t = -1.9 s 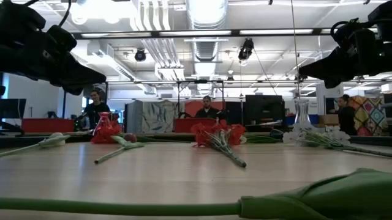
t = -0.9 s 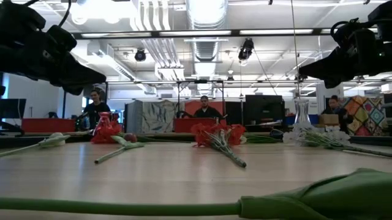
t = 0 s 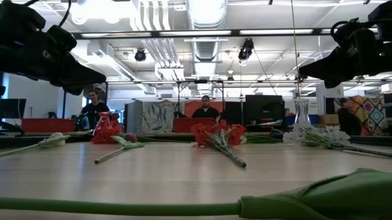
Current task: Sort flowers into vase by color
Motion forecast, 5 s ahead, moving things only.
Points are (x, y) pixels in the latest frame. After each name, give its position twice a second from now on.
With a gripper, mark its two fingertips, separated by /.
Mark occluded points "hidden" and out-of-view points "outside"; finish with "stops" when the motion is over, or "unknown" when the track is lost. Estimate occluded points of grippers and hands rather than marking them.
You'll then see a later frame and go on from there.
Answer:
bunch of small white flowers: (328, 138) (328, 138) (328, 138) (328, 138) (320, 138) (307, 136) (290, 129) (258, 72) (259, 26) (275, 29) (291, 31)
robot's left gripper: (104, 79)/(104, 79) (105, 75)/(105, 75) (107, 64)/(107, 64) (107, 67)/(107, 67) (107, 66)/(107, 66) (108, 66)/(108, 66) (108, 63)/(108, 63) (109, 51)/(109, 51) (110, 48)/(110, 48) stops
robot's right gripper: (300, 78)/(300, 78) (298, 80)/(298, 80) (316, 112)/(317, 112) (328, 127)/(339, 130) (322, 145)/(338, 145) (322, 151)/(331, 151) (306, 135)/(307, 135) (259, 75)/(260, 76) (264, 37)/(265, 37) (284, 47)/(285, 47) (301, 51)/(302, 51)

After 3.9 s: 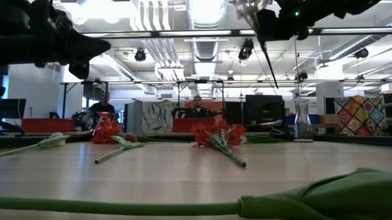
bunch of small white flowers: (256, 26) (272, 28) (288, 31) (304, 33) (299, 37) (298, 39) (293, 43) (290, 57) (295, 74) (295, 78) (295, 79)
robot's left gripper: (110, 47)/(110, 47) (112, 51)/(112, 51) (112, 51)/(112, 51) (113, 50)/(113, 50) (113, 51)/(113, 51) (113, 52)/(113, 52) (113, 52)/(113, 52) (113, 52)/(113, 52) (113, 52)/(113, 52) (114, 57)/(114, 57) (115, 59)/(115, 59)
robot's right gripper: (260, 39)/(261, 39) (282, 47)/(283, 47) (298, 49)/(299, 49) (302, 48)/(303, 48) (300, 51)/(301, 51) (298, 53)/(299, 53) (290, 55)/(291, 55) (291, 66)/(292, 66) (295, 74)/(299, 73) (291, 73)/(298, 71) (285, 69)/(292, 67)

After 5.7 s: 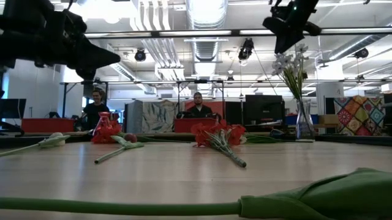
dark red tulip: (123, 146) (123, 146) (123, 146) (123, 146) (123, 146) (126, 145) (132, 143) (134, 121) (129, 70) (119, 50) (118, 55)
robot's left gripper: (119, 59)/(119, 59) (121, 49)/(121, 49) (127, 80)/(127, 80) (125, 108)/(125, 108) (120, 136)/(127, 131) (128, 145)/(136, 138) (143, 148)/(147, 146) (157, 117)/(157, 117) (142, 51)/(142, 51) (120, 24)/(120, 24) (120, 34)/(120, 34)
robot's right gripper: (277, 51)/(280, 51) (273, 27)/(273, 27) (258, 21)/(258, 21) (246, 43)/(246, 43) (243, 55)/(243, 55) (241, 61)/(241, 61) (240, 62)/(241, 62) (244, 67)/(244, 67) (246, 68)/(246, 68) (244, 66)/(244, 66) (244, 66)/(244, 66)

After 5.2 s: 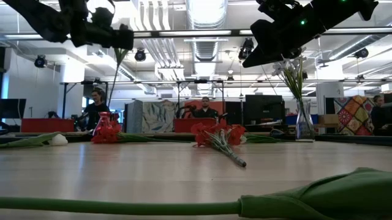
dark red tulip: (119, 60) (113, 70) (109, 77) (116, 82) (125, 87) stops
robot's left gripper: (123, 41)/(123, 41) (115, 55)/(115, 55) (111, 60)/(111, 60) (107, 61)/(114, 62) (104, 53)/(113, 54) (128, 48)/(131, 48) (131, 65)/(130, 64) (61, 105)/(61, 105) (27, 121)/(29, 123) (38, 127)/(42, 131) (47, 140)/(53, 142)
robot's right gripper: (245, 66)/(245, 66) (245, 67)/(245, 67) (245, 66)/(245, 66) (244, 67)/(245, 67) (244, 66)/(244, 66) (244, 63)/(244, 63) (249, 26)/(249, 26) (250, 46)/(250, 46) (247, 53)/(247, 53) stops

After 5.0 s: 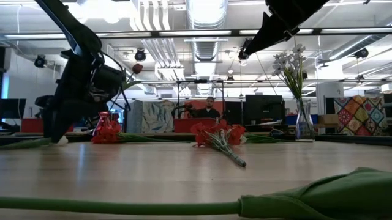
white tulip: (33, 143) (34, 142) (34, 142) (34, 142) (34, 142) (34, 142) (43, 141) stops
robot's left gripper: (47, 140)/(53, 142) (60, 134)/(60, 134) (48, 126)/(50, 126) (59, 122)/(64, 126) (49, 131)/(52, 135) (45, 136)/(46, 139) (104, 110)/(104, 110) (139, 60)/(139, 60) (90, 99)/(92, 99) (57, 126)/(58, 129) (56, 134)/(59, 137)
robot's right gripper: (247, 53)/(247, 53) (247, 53)/(247, 53) (247, 53)/(247, 53) (247, 53)/(247, 53) (247, 53)/(247, 53) (247, 53)/(247, 53) (248, 62)/(248, 62) (242, 72)/(242, 72) stops

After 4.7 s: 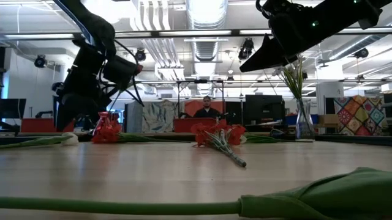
white tulip: (42, 141) (43, 143) (43, 142) (52, 141) (62, 140) (113, 106) (159, 48) (163, 52) hidden hidden hidden
robot's left gripper: (56, 127)/(58, 131) (57, 140)/(60, 142) (56, 139)/(59, 142) (58, 141)/(61, 142) (75, 140)/(75, 140) (139, 86)/(139, 86) (166, 28)/(166, 28) (168, 10)/(168, 10) (173, 12)/(173, 12) (170, 12)/(166, 3) (146, 15)/(138, 2)
robot's right gripper: (241, 70)/(241, 70) (242, 71)/(242, 71) (242, 71)/(242, 71) (242, 71)/(242, 71) (241, 70)/(241, 70) (237, 57)/(237, 57) (206, 52)/(208, 56) (173, 37)/(181, 44) (165, 38)/(168, 41) (173, 35)/(174, 35) (214, 4)/(215, 4)

